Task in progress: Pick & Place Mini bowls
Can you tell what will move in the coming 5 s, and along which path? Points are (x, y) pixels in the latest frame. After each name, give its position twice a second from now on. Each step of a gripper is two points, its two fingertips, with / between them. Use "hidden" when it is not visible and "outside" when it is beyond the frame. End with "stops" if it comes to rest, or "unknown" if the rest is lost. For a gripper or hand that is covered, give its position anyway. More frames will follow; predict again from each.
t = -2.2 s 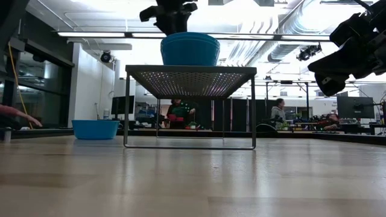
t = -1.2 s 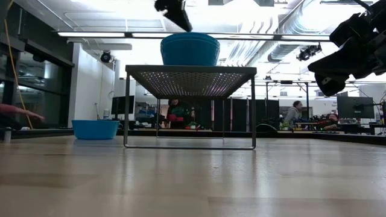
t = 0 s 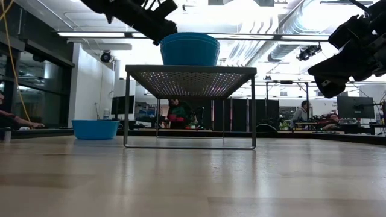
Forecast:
blue mini bowl: (95, 130) (95, 130) (95, 130) (95, 130) (95, 130) (95, 130) (95, 130) (95, 130) (95, 124) (94, 119) (93, 113)
robot's left gripper: (187, 48)/(190, 48) (183, 52)/(186, 52) (180, 57)/(182, 58) (160, 51)/(161, 51) (123, 62)/(122, 61) (104, 82)/(102, 81) (94, 101)/(93, 100) (92, 113)/(88, 113) (91, 126)/(86, 127) (88, 128)/(87, 128) (92, 110)/(92, 110)

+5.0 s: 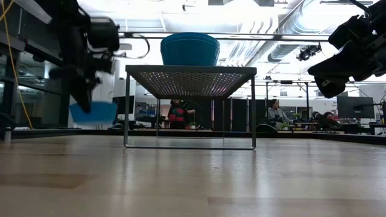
blue mini bowl: (93, 113) (109, 62) (131, 33) (160, 20) (180, 21) (185, 30) (186, 35) (186, 39) (189, 39) (193, 36) (191, 49)
robot's left gripper: (92, 110)/(92, 110) (104, 58)/(104, 58) (119, 25)/(119, 25) (155, 15)/(155, 15) (171, 13)/(171, 13) (170, 30)/(170, 30) (171, 36)/(171, 36) (171, 36)/(169, 36) (177, 38)/(168, 38) (189, 18)/(179, 17) (195, 9)/(191, 5)

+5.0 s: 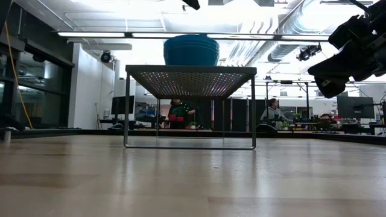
robot's left gripper: (195, 9)/(191, 5) (199, 9)/(201, 4) (190, 32)/(193, 27) (163, 30)/(163, 29) (117, 31)/(117, 31) (97, 24)/(97, 24) (98, 24)/(98, 24) (99, 42)/(99, 42) (98, 54)/(98, 54) stops

